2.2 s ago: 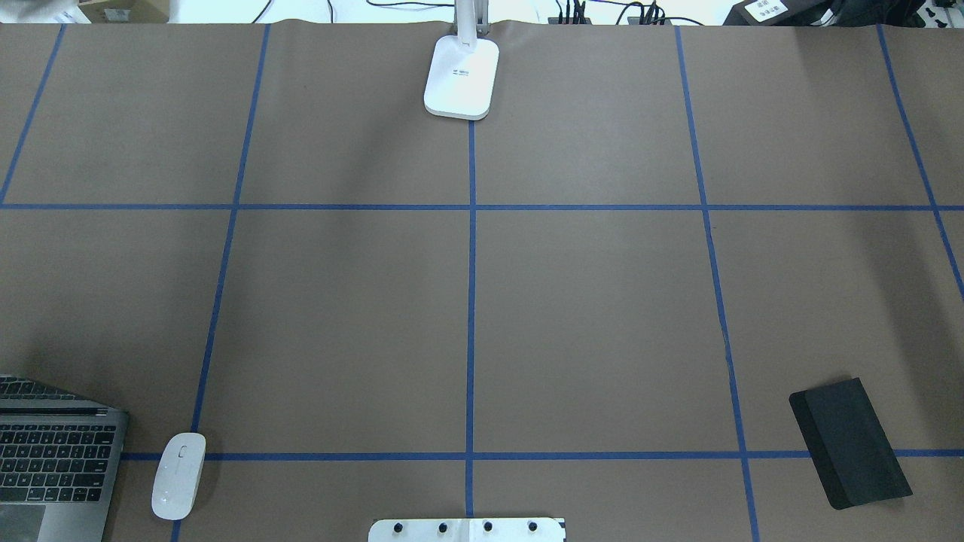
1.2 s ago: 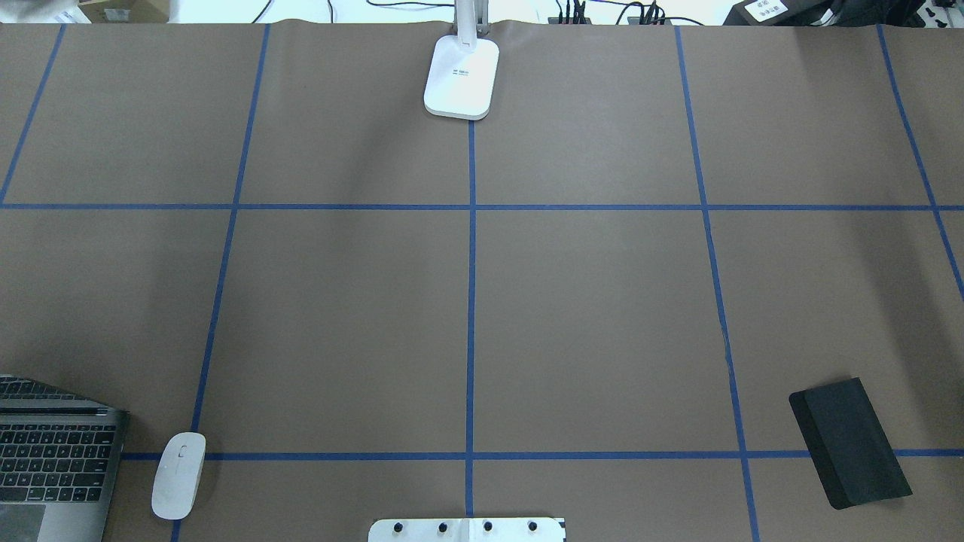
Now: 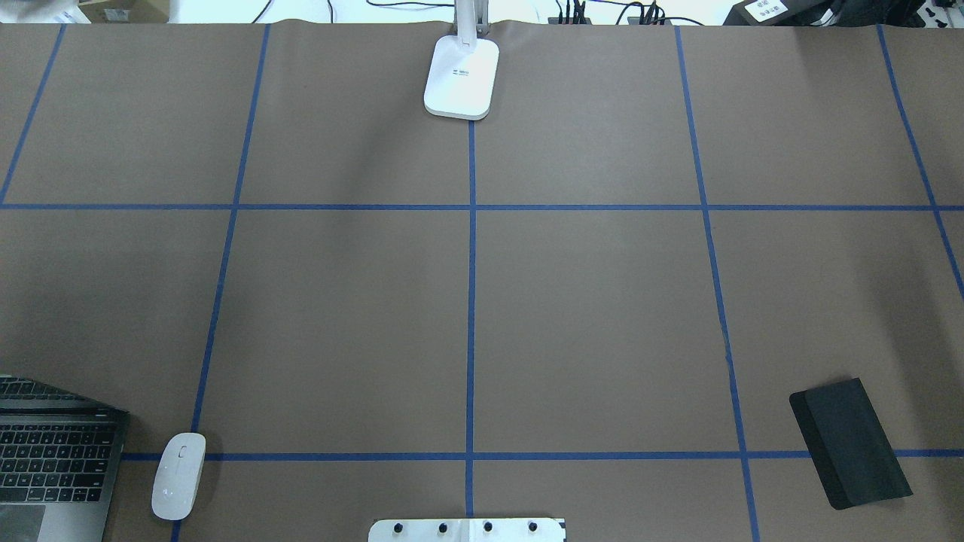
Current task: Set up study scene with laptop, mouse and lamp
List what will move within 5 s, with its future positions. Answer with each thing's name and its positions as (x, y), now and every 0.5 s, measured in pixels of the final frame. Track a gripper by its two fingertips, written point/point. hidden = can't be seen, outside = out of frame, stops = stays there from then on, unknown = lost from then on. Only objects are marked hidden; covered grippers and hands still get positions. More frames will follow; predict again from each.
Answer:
open grey laptop: (21, 473) (21, 473) (21, 473) (21, 473) (21, 473) (21, 473) (21, 473) (18, 473) (15, 473) (17, 473) (51, 444)

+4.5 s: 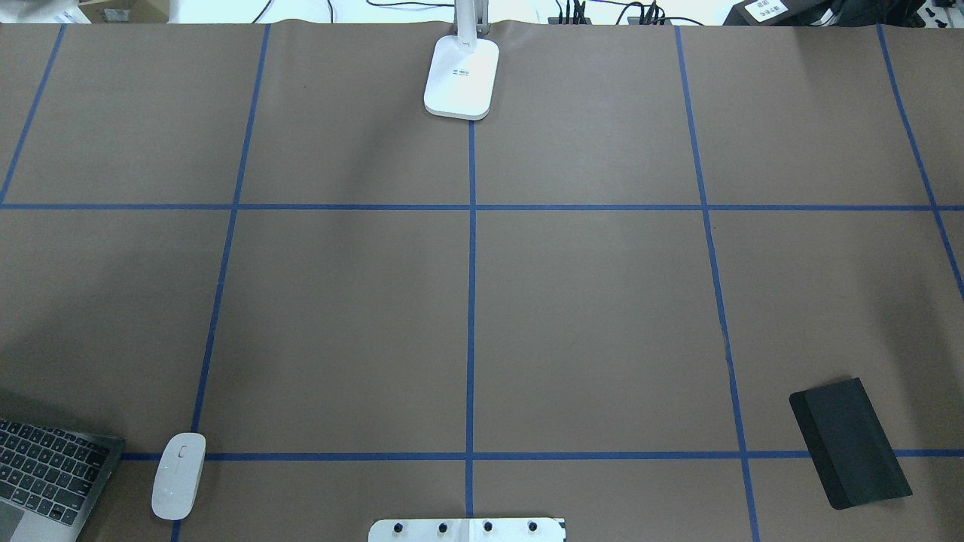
open grey laptop: (15, 474) (49, 446) (85, 413) (132, 345) (188, 260) (244, 191) (305, 150) (366, 147) (399, 154) (419, 162) (432, 170)
robot's left gripper: outside outside (12, 313)/(15, 309) (53, 248)/(56, 244) (124, 160)/(127, 156) (207, 86)/(209, 82) (291, 53)/(292, 50) (366, 64)/(367, 60) (402, 81)/(402, 77) (423, 95)/(423, 91) (440, 111)/(440, 107)

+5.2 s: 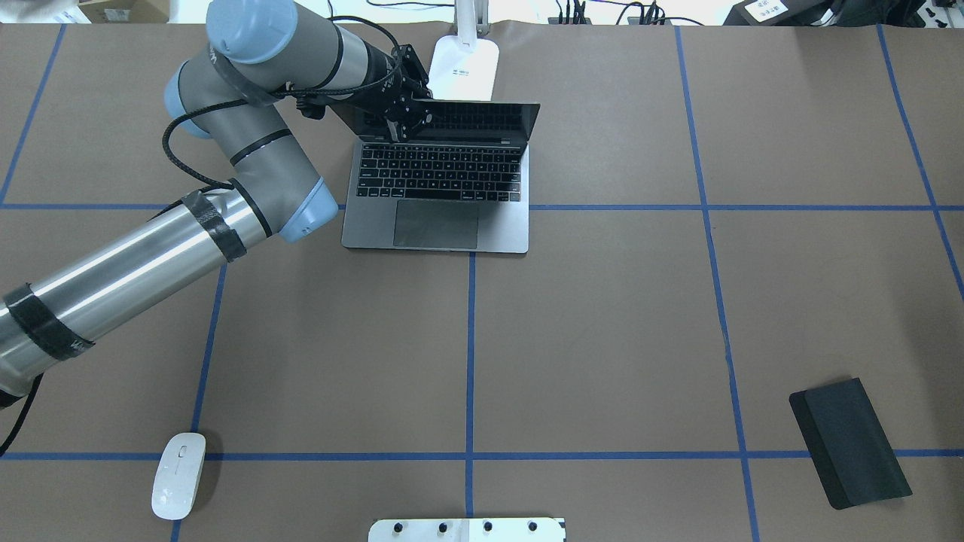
robot's left gripper: (439, 116)/(439, 111) (406, 136)/(412, 89) (346, 119)/(354, 50) (221, 119)/(242, 51) (152, 123)/(182, 65) (123, 132)/(153, 79) (100, 136)/(130, 85) (89, 145)/(119, 94) stops
robot's right gripper: outside outside outside outside outside (952, 401)/outside (894, 425)/(918, 416) (859, 429)/(887, 420) (850, 427)/(878, 418) (853, 428)/(864, 426) (860, 417)/(861, 417)

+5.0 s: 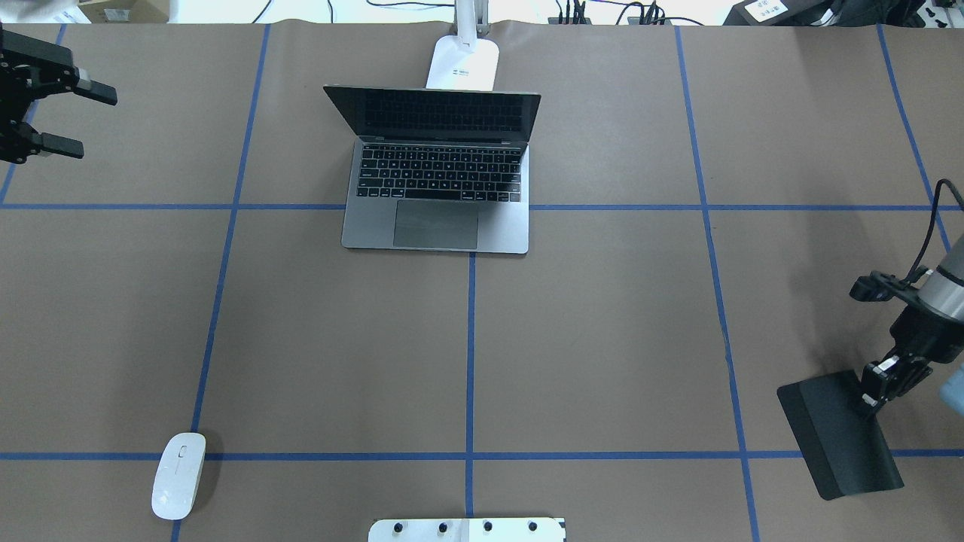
black mouse pad: (839, 435) (842, 350) (835, 268) (799, 204) (721, 197) (656, 213) (621, 224) (590, 244) stops
robot's left gripper: (85, 149)/(117, 101) (52, 157)/(85, 116) outside/(15, 151) outside outside outside outside outside outside outside (17, 280)/(64, 260)
robot's right gripper: (861, 415)/(861, 415) (866, 338)/(867, 338) (864, 259)/(865, 259) (825, 187)/(826, 187) (738, 174)/(739, 175) (661, 190)/(662, 190) (642, 188)/(644, 188) (614, 182)/(662, 189) (616, 185)/(680, 193) (670, 214)/(732, 213) (762, 230)/(822, 217)

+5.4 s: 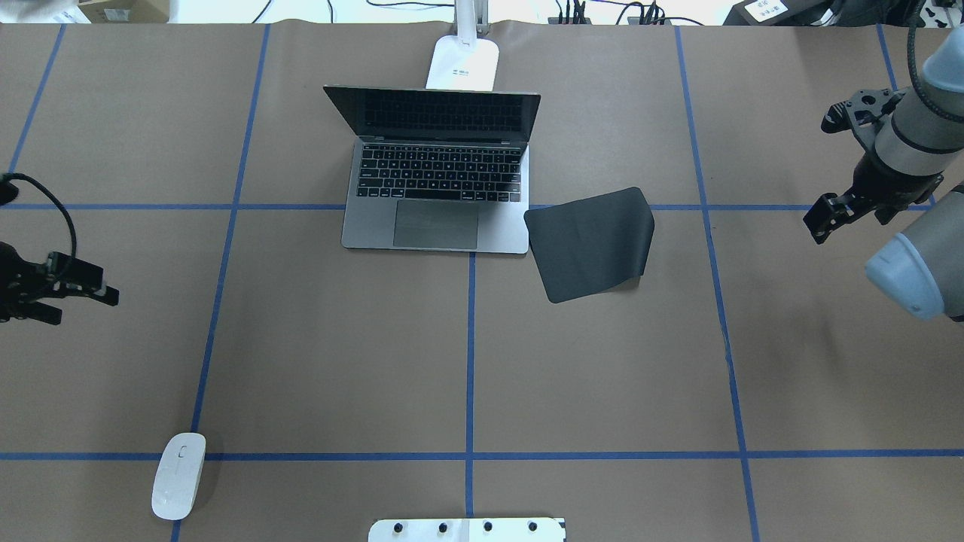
white computer mouse: (178, 476) (178, 476) (178, 476) (178, 476) (172, 478) (169, 479) (170, 479) (172, 478) (173, 475) (195, 456) (258, 409)
robot's left gripper: (64, 319)/(118, 302) (102, 369)/(164, 360) (137, 409)/(201, 412) (142, 442)/(204, 452) (135, 462)/(197, 472) (144, 469)/(206, 478) (142, 482)/(203, 491) (149, 485)/(199, 493) (155, 481)/(196, 487) (168, 469)/(209, 474) (240, 415)/(280, 419)
robot's right gripper: (820, 237)/(879, 219) (864, 246)/(919, 223) (893, 252)/(947, 227) (896, 252)/(950, 228) (896, 253)/(950, 228) (895, 252)/(949, 228) (897, 251)/(950, 226) (898, 248)/(953, 224) (899, 247)/(953, 223) (899, 247)/(954, 223) (913, 247)/outside

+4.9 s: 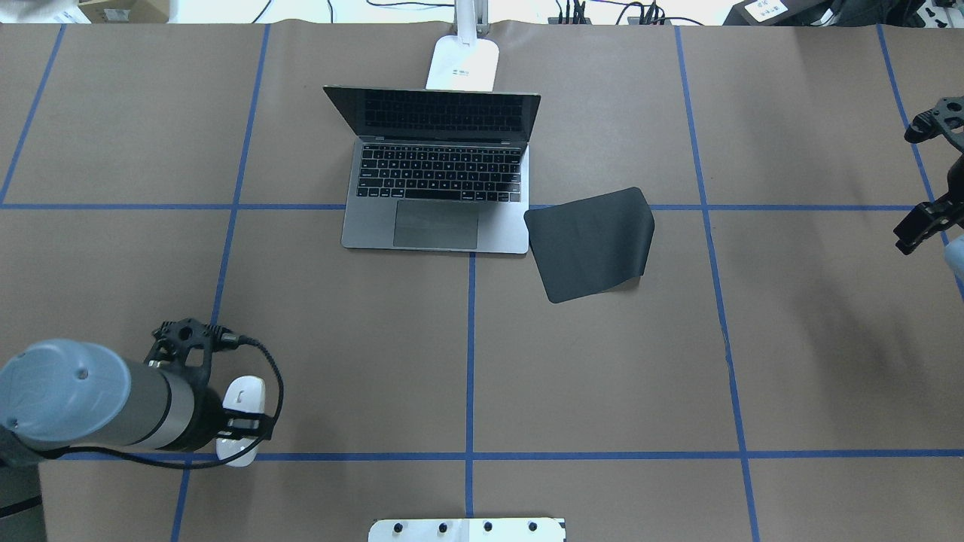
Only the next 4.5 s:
white computer mouse: (241, 422) (319, 371) (415, 325) (488, 288) (523, 276) (559, 263) (574, 257) stops
robot's left gripper: (223, 428)/(263, 432) (301, 379)/(340, 381) (401, 333)/(441, 332) (477, 290)/(517, 286) (538, 251)/(577, 244) (563, 251)/(599, 244) (562, 265)/(606, 257) (555, 267)/(613, 260) (431, 285)/(493, 284) (287, 257)/(351, 260)
robot's right gripper: (905, 248)/(959, 225) (943, 245)/outside outside outside outside outside outside outside outside outside

